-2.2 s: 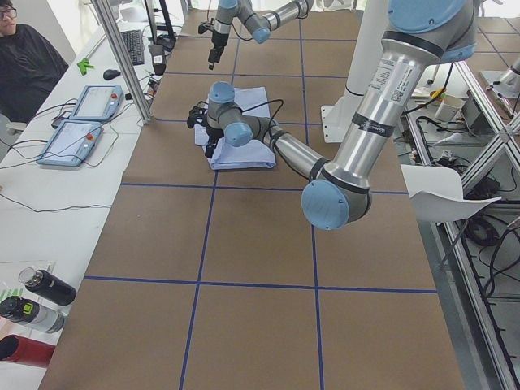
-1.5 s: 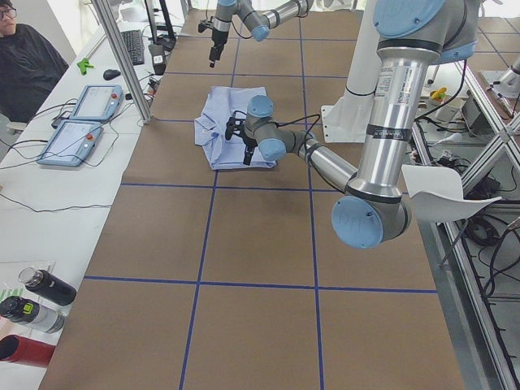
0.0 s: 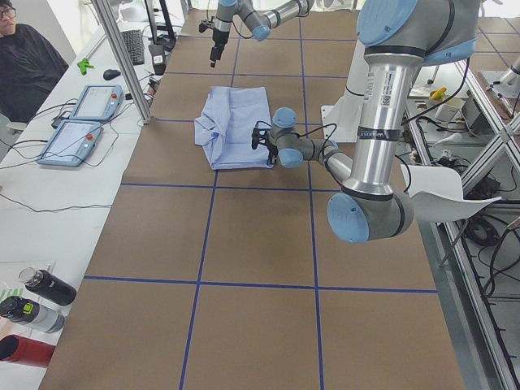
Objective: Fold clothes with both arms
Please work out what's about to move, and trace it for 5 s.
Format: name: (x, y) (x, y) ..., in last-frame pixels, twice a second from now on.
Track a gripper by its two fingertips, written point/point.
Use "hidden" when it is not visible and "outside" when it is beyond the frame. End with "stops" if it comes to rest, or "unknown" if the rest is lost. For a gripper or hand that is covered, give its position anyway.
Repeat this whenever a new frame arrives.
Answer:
light blue shirt: (236, 130) (234, 134) (231, 138) (226, 142) (218, 146) (210, 150) stops
robot's left gripper: (269, 163)/(270, 156) (272, 159)/(272, 159) (245, 174)/(245, 174) (185, 183)/(185, 183) (163, 173)/(163, 172) (160, 173)/(165, 162) (167, 174)/(177, 157) (171, 175)/(181, 158) (174, 173)/(184, 156) (179, 171)/(188, 153) (179, 170)/(189, 153)
robot's right gripper: (212, 66)/(217, 59) (212, 66)/(217, 60) (213, 67)/(218, 60) (213, 67)/(218, 60) (214, 67)/(219, 60) (216, 77)/(220, 69) (213, 87)/(219, 80) (212, 90)/(215, 83) (210, 100)/(209, 90) (208, 113)/(204, 101) (212, 124)/(204, 113)

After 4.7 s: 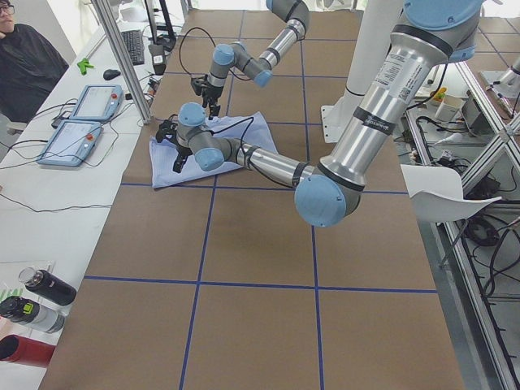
robot's right gripper: (210, 118)/(204, 106) (212, 125)/(204, 115) (210, 126)/(206, 121) (207, 122)/(207, 122) (206, 112)/(206, 112) (212, 114)/(209, 109) (225, 112)/(225, 102) (236, 115)/(242, 107) (241, 118)/(245, 111) (243, 118)/(247, 112) (248, 118)/(252, 112)

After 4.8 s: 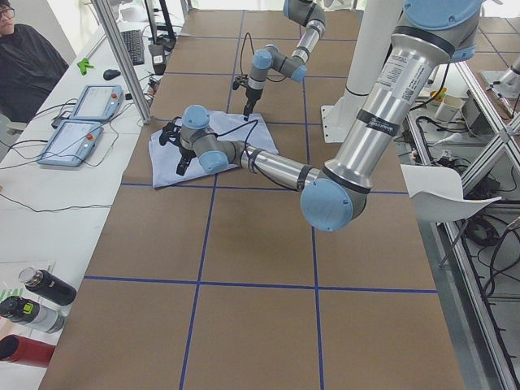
light blue shirt: (211, 148) (211, 148) (211, 148) (211, 148) (211, 148) (211, 148) (214, 146) (218, 143) (224, 140) (230, 136) (233, 134)
robot's left gripper: (182, 173)/(192, 155) (182, 173)/(192, 155) (182, 172)/(192, 154) (182, 172)/(192, 154) (182, 172)/(192, 154) (182, 172)/(192, 154) (182, 171)/(192, 153) (187, 165)/(195, 146) (225, 143)/(229, 123) (262, 136)/(260, 117) (283, 143)/(278, 126)
robot's right gripper: (246, 119)/(250, 112) (250, 118)/(253, 112) (252, 119)/(255, 114) (252, 118)/(255, 113) (253, 118)/(254, 115) (253, 118)/(254, 116) (256, 111)/(256, 111) (261, 106)/(261, 106) (278, 103)/(278, 103) stops

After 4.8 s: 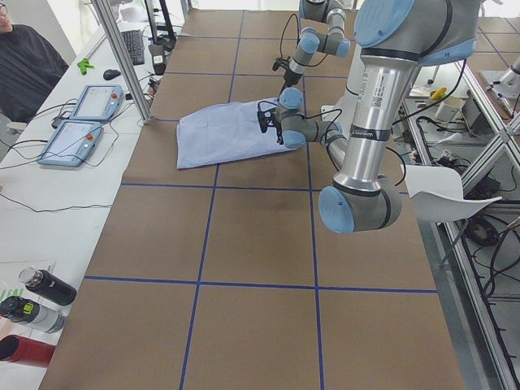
robot's left gripper: (277, 141)/(273, 123) (287, 145)/(281, 129) (292, 147)/(286, 132) (294, 149)/(288, 135) (293, 148)/(289, 138) (292, 146)/(290, 140) (292, 141)/(292, 141) stops
robot's right gripper: (279, 101)/(279, 101) (277, 102)/(279, 99) (277, 101)/(278, 99) (277, 101)/(278, 98) (277, 101)/(278, 98) (277, 101)/(278, 99) (272, 100)/(274, 95) (268, 106)/(272, 98) (268, 109)/(272, 102) (271, 110)/(275, 104) (272, 111)/(277, 105)

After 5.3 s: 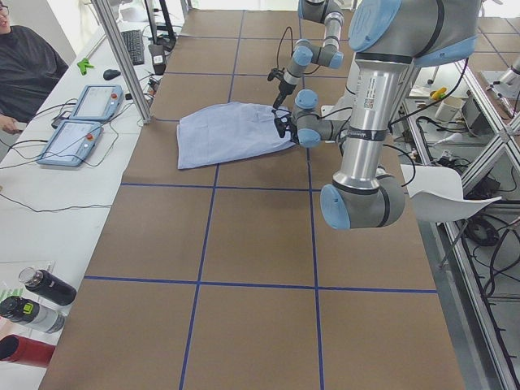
light blue shirt: (233, 134) (233, 134) (233, 134) (234, 134) (237, 131) (242, 128) (243, 128) (245, 129) (243, 130) (239, 131) (236, 132)
robot's left gripper: (292, 140)/(292, 140) (292, 140)/(292, 140) (292, 140)/(292, 140) (292, 137)/(292, 137) (293, 128)/(293, 128) (301, 107)/(301, 107) (305, 101)/(305, 101) (277, 102)/(277, 101) (237, 113)/(237, 113) (211, 136)/(211, 136) (205, 146)/(206, 138)
robot's right gripper: (273, 111)/(277, 106) (273, 112)/(277, 107) (275, 110)/(275, 110) (274, 109)/(274, 109) (275, 100)/(275, 100) (292, 86)/(292, 86) (297, 79)/(297, 79) (270, 82)/(270, 82) (240, 86)/(240, 86) (213, 100)/(214, 100) (209, 103)/(211, 99)

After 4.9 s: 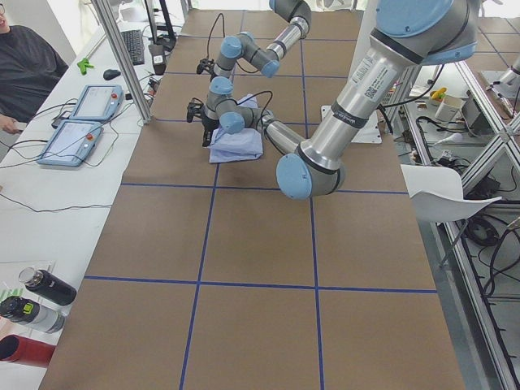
robot's left gripper: (205, 146)/(206, 139) (208, 148)/(213, 131) (209, 148)/(214, 131) (209, 149)/(214, 132) (209, 149)/(214, 132) (209, 148)/(214, 131) (210, 145)/(215, 128) (211, 146)/(215, 129) (214, 146)/(220, 129) (202, 157)/(213, 141) (186, 201)/(202, 184)
robot's right gripper: (209, 103)/(211, 101) (214, 102)/(220, 92) (234, 117)/(238, 105) (241, 119)/(237, 106) (239, 114)/(237, 109) (230, 106)/(229, 106) (215, 108)/(215, 108) (205, 106)/(203, 99) (202, 92)/(200, 80) (218, 57)/(214, 46) (241, 22)/(235, 13)

